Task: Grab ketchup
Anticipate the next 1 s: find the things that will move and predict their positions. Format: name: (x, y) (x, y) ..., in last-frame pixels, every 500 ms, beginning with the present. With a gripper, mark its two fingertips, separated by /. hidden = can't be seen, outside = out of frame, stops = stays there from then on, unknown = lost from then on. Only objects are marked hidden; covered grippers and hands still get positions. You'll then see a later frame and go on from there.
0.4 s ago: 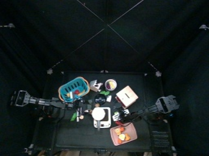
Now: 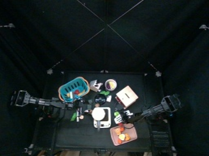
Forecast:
robot's right gripper: (114, 119)/(119, 115) (118, 127)/(122, 121) (117, 126)/(122, 120)

